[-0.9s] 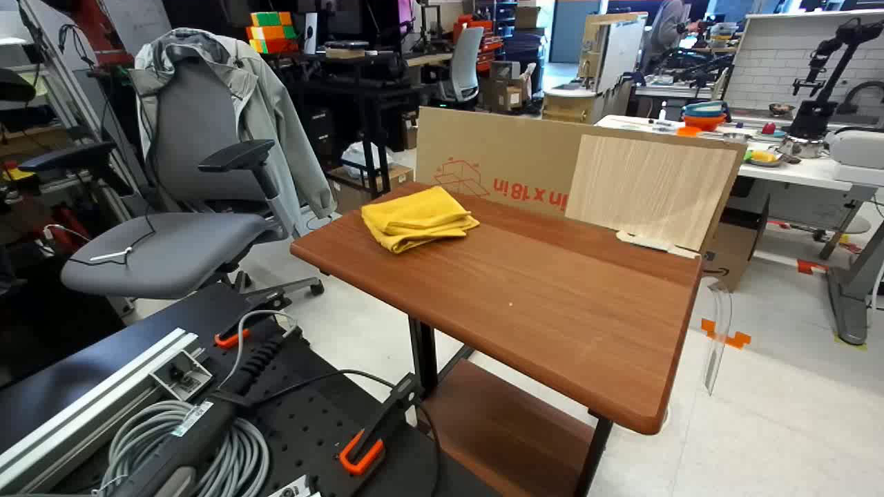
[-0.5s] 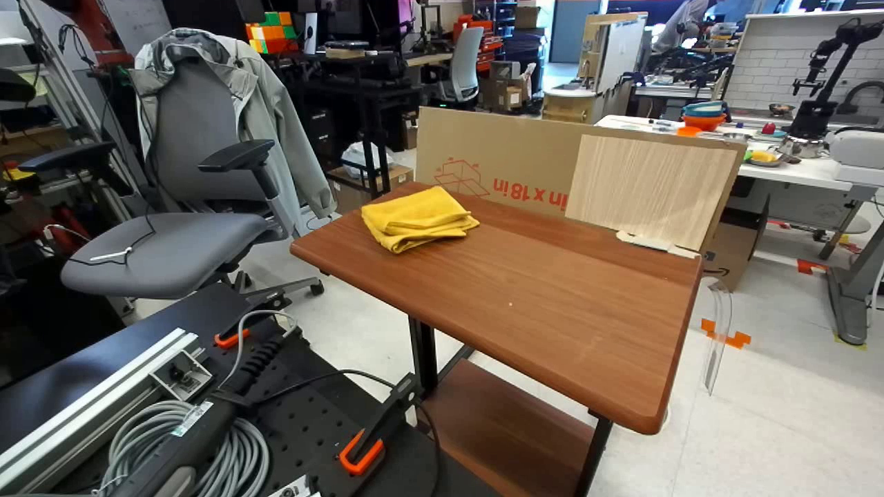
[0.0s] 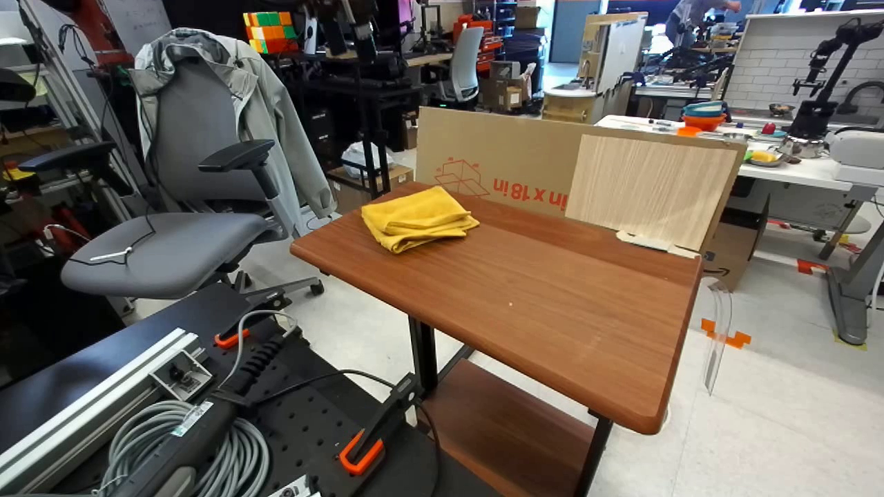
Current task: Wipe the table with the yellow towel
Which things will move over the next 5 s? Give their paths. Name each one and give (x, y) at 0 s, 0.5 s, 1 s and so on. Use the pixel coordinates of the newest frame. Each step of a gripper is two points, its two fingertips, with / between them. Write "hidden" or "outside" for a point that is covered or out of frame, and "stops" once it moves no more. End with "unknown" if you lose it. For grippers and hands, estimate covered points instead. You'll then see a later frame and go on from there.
yellow towel: (417, 220) (417, 220) (417, 220) (417, 220) (418, 220) (395, 218) (436, 230) (519, 258) (563, 276) (509, 281) (437, 258)
gripper: (370, 61)/(343, 55) (418, 146)/(405, 134) (422, 195)/(414, 186) (432, 216)/(426, 210) (434, 217)/(428, 205) (405, 235)/(402, 218) (424, 241)/(422, 223) (521, 282)/(527, 258) (562, 306)/(579, 280) (508, 310)/(525, 287) (442, 274)/(449, 257)

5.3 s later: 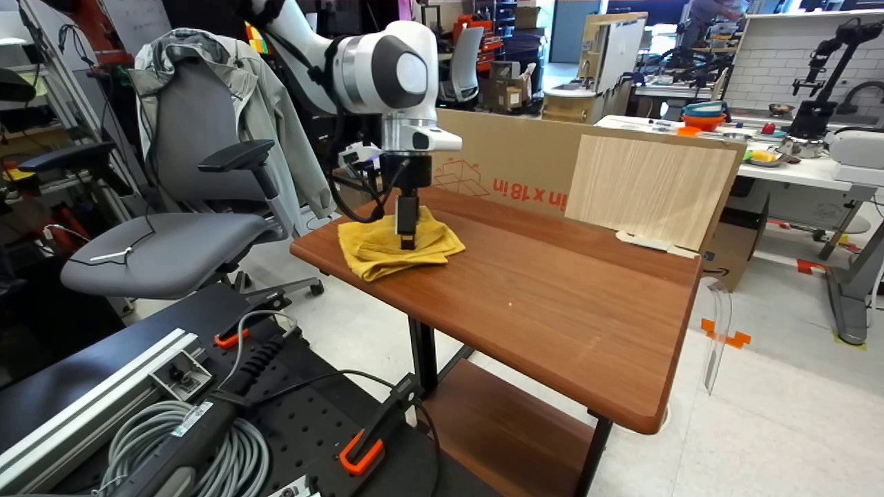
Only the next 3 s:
yellow towel: (398, 243) (375, 225) (440, 216) (540, 238) (598, 270) (535, 269) (489, 268)
gripper: (410, 257)/(411, 244) (380, 235)/(381, 226) (449, 225)/(453, 214) (542, 258)/(554, 241) (604, 301)/(629, 282) (560, 306)/(583, 287) (465, 277)/(480, 262)

